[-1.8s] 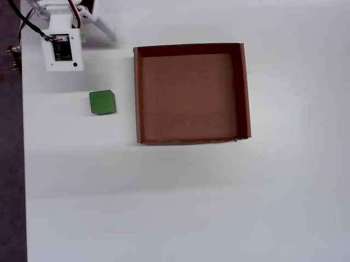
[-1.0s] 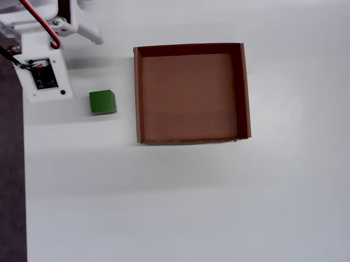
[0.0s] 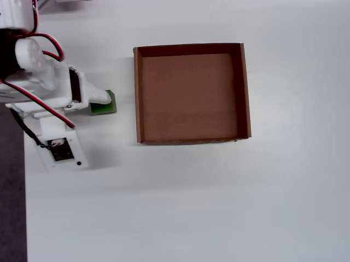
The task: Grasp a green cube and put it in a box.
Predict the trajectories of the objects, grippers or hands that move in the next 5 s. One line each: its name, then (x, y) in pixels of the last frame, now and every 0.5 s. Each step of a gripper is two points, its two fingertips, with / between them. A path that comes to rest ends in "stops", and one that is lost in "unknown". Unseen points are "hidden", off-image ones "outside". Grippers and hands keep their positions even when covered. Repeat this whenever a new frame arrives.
green cube: (103, 102) (102, 102) (101, 102) (101, 102) (102, 102) (102, 102) (103, 103) (106, 105) (126, 110) (163, 105) (184, 90)
white robot gripper: (71, 107)/(109, 100) (77, 104)/(112, 97) (82, 102)/(114, 94) (87, 99)/(116, 91) (89, 103)/(122, 99) (89, 104)/(119, 99) (91, 105)/(119, 100) (93, 106)/(121, 101) (113, 111)/(143, 107) (148, 107)/(181, 99) (170, 94)/(199, 86)

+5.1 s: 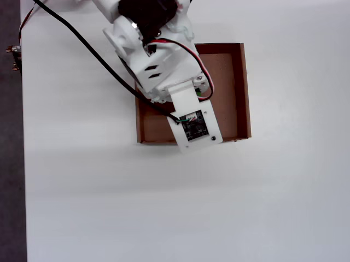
green cube: (187, 87) (181, 90) (176, 91) (173, 91) stops
white robot gripper: (174, 91)/(202, 83) (168, 93)/(195, 85) (164, 95)/(194, 87) (161, 96)/(196, 90) (155, 96)/(193, 90) (135, 89)/(173, 83) (114, 81)/(153, 76) (96, 73)/(133, 69) (84, 61)/(114, 58) (74, 52)/(98, 49) (73, 50)/(97, 48)

